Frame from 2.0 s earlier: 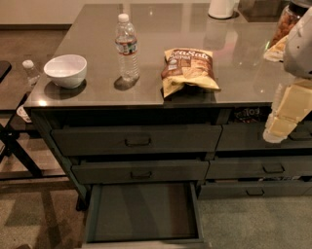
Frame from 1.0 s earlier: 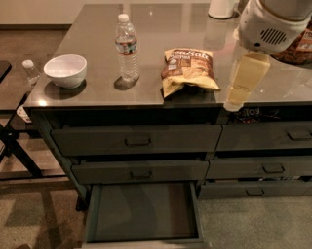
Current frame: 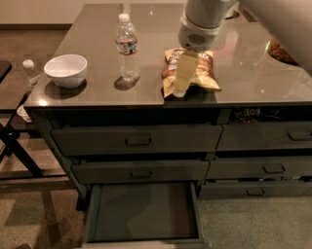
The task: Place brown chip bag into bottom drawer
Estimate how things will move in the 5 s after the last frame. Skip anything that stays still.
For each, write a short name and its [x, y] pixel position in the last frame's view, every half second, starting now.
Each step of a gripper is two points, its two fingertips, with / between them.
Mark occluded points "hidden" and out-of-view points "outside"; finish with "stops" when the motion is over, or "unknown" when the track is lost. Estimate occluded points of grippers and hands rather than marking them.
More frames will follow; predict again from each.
brown chip bag: [189, 71] [189, 71] [189, 71] [189, 70] [190, 70] [190, 68] [191, 66] [191, 65] [192, 64] [199, 71] [209, 83]
robot gripper: [179, 95]/[186, 37] [179, 97]/[186, 40] [175, 99]/[182, 47] [174, 101]/[181, 52] [177, 103]/[182, 55] [178, 96]/[182, 62] [179, 90]/[181, 71] [179, 87]/[181, 74] [180, 84]/[181, 78] [189, 89]/[190, 84] [200, 100]/[202, 94]

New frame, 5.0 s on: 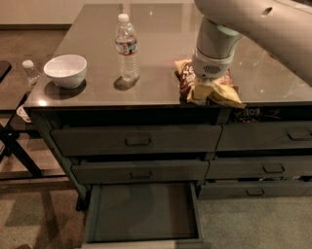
brown chip bag: [209, 83] [219, 112] [234, 166] [233, 166] [220, 179] [208, 193] [205, 196] [193, 202] [188, 203] [183, 204] [176, 205]
robot gripper: [200, 100]/[202, 94] [211, 119]/[212, 114] [223, 145]/[225, 139] [221, 148]/[223, 143] [209, 167]/[210, 162] [197, 186]/[198, 181] [195, 188]/[195, 183] [184, 194]/[185, 190] [180, 195]/[180, 191] [177, 197]/[176, 192] [171, 197]/[170, 193]

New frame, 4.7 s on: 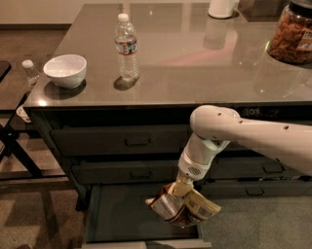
brown chip bag: [182, 205] [173, 205] [167, 206] [164, 208] [157, 207] [156, 209] [154, 211] [156, 214] [155, 215] [151, 214] [146, 214]
robot gripper: [176, 197]/[175, 193] [169, 197]/[168, 193] [164, 198]/[163, 194] [161, 199]/[160, 195] [156, 200]/[154, 196] [155, 202]/[153, 198] [154, 204]/[153, 200] [157, 208]/[156, 204] [156, 209]/[155, 205] [153, 209]/[152, 205] [149, 208]/[148, 205]

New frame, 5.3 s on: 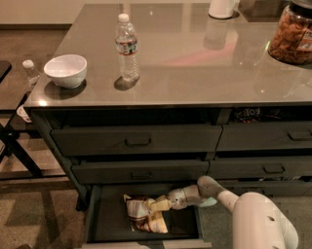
brown chip bag: [144, 214] [147, 215] [148, 216] [148, 216] [149, 216] [150, 217] [146, 216] [144, 218] [136, 221] [133, 222] [139, 221]
robot gripper: [148, 209]/[147, 205] [150, 210]/[149, 206] [151, 211]/[150, 207] [150, 211]/[149, 208] [150, 212]/[149, 208] [151, 213]/[150, 209] [147, 213]/[147, 209] [145, 215]/[145, 211] [138, 216]/[138, 211] [136, 216]/[135, 212] [143, 215]/[143, 210]

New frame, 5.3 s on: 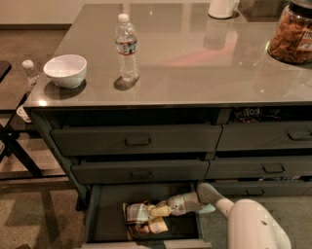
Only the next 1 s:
robot gripper: [148, 213]/[147, 209] [152, 208]/[151, 204] [152, 208]/[151, 203]

